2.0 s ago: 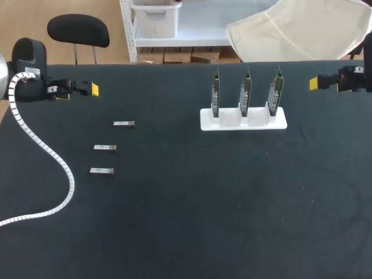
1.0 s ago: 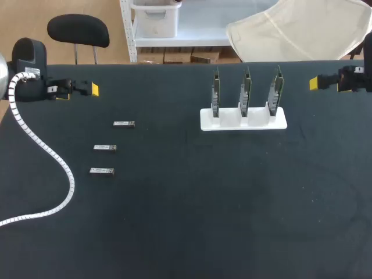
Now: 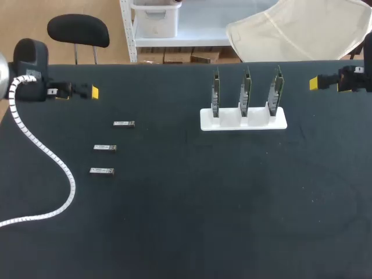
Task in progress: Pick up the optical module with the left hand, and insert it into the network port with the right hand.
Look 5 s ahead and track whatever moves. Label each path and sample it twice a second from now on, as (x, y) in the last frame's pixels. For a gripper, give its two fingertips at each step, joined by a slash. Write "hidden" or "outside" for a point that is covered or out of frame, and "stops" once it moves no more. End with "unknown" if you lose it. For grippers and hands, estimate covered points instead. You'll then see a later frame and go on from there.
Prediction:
robot's left gripper: (68, 95)/(95, 95) (74, 91)/(95, 104) (85, 91)/(94, 110) (87, 91)/(92, 112) (108, 97)/(103, 125) (114, 101)/(107, 126) (114, 104)/(111, 126) (115, 106)/(115, 129) (115, 108)/(114, 132) (116, 109)/(115, 133) (119, 113)/(118, 136)

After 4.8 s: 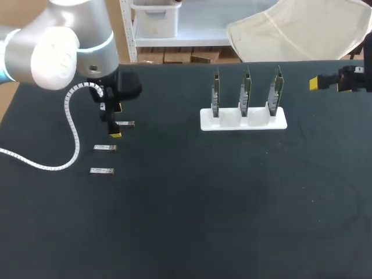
silver optical module: (124, 124) (124, 124) (124, 124) (124, 124) (126, 104) (129, 73) (127, 71) (157, 53) (186, 38) (192, 37) (197, 35)
robot's left gripper: (118, 112)/(117, 135) (118, 114)/(117, 137) (116, 115)/(115, 137) (115, 125)/(115, 129) (118, 120)/(118, 123) (124, 78)/(125, 81) (118, 76)/(119, 80) (154, 55)/(154, 59) (183, 47)/(184, 50) (187, 47)/(188, 50) (196, 44)/(196, 48)

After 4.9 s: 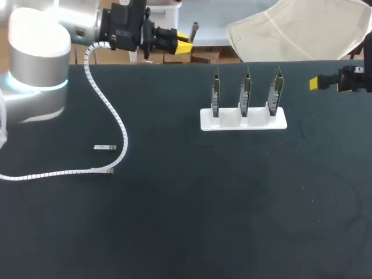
silver optical module: (193, 33) (207, 40) (215, 46) (218, 52) (219, 54) stops
robot's left gripper: (190, 43)/(190, 46) (208, 50)/(208, 53) (214, 57)/(214, 60) (217, 60)/(218, 63) (218, 64)/(219, 67) stops
robot's right gripper: (312, 86)/(338, 88) (312, 86)/(338, 88) (312, 86)/(338, 88) (312, 86)/(338, 88) (312, 86)/(338, 88) (312, 86)/(338, 88) (312, 86)/(338, 88) (312, 86)/(338, 88) (311, 76)/(336, 73) (293, 64)/(312, 55) (294, 65)/(309, 57)

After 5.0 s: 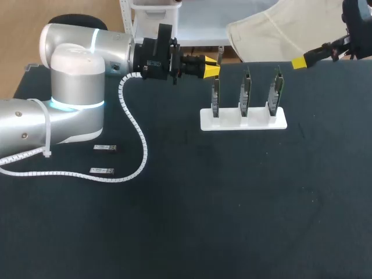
robot's right gripper: (294, 65)/(309, 57) (272, 66)/(279, 51) (258, 69)/(258, 51) (244, 69)/(243, 48) (234, 66)/(232, 46) (227, 62)/(225, 44) (222, 62)/(219, 43) (219, 62)/(216, 43) (219, 58)/(217, 47) (219, 52)/(218, 49) (219, 51)/(218, 48)

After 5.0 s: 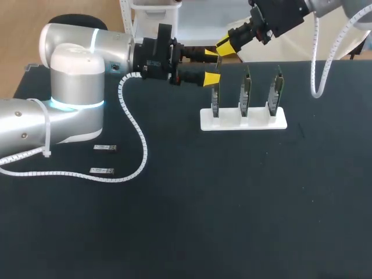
silver optical module: (219, 59) (221, 59) (223, 60) (224, 60) (225, 61) (225, 63) (220, 66) (218, 65) stops
robot's left gripper: (218, 60)/(219, 76) (216, 55)/(215, 77) (202, 63)/(202, 85) (202, 66)/(203, 88) (198, 68)/(199, 89) stops
robot's right gripper: (219, 51)/(218, 48) (222, 52)/(222, 49) (224, 53)/(223, 50) (224, 52)/(224, 49) (225, 52)/(224, 49) (224, 55)/(224, 52) (219, 59)/(218, 56) (216, 58)/(215, 55) (215, 60)/(215, 56) stops

